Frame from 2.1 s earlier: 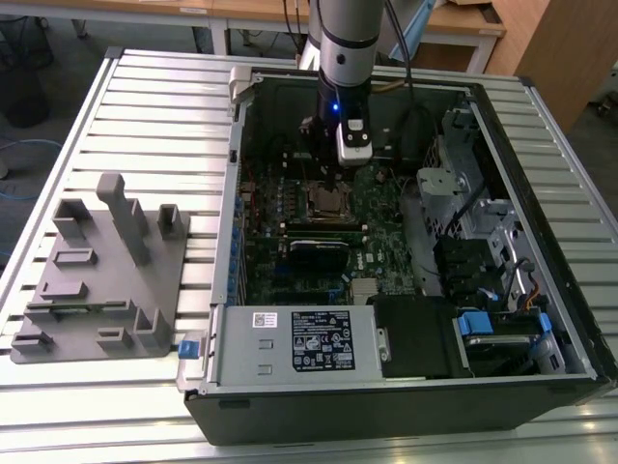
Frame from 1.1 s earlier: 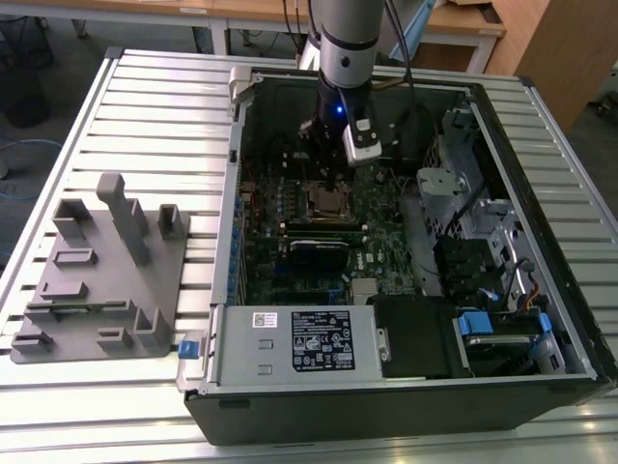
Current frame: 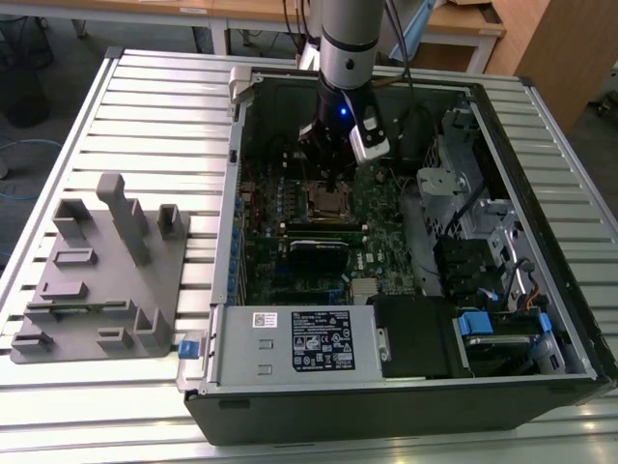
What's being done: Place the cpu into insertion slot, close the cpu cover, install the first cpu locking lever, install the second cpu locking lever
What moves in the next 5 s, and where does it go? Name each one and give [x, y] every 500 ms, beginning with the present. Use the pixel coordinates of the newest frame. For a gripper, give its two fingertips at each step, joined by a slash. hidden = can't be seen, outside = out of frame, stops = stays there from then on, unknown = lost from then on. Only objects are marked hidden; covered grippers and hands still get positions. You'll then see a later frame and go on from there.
black robot gripper: [328, 192]/[332, 191] [328, 193]/[333, 191] [328, 193]/[333, 191] [327, 194]/[332, 192] [323, 195]/[328, 193] [320, 195]/[325, 193] [316, 195]/[321, 193] [313, 198]/[318, 196] [312, 200]/[317, 198] stops

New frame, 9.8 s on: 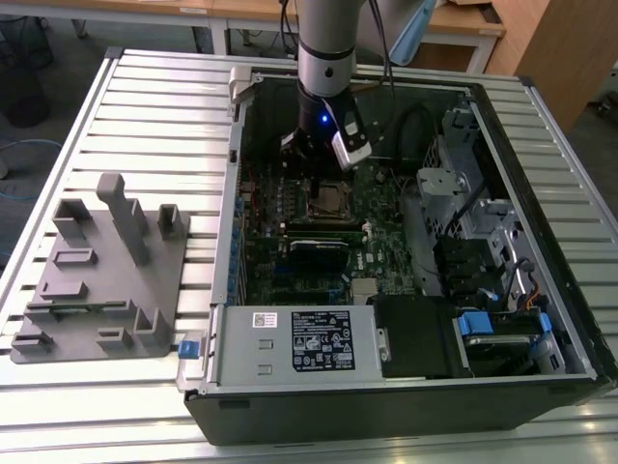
black robot gripper: [312, 199]/[317, 197] [316, 200]/[321, 198] [322, 200]/[327, 198] [329, 200]/[334, 198] [329, 200]/[334, 198] [329, 199]/[334, 197] [330, 198]/[335, 196] stops

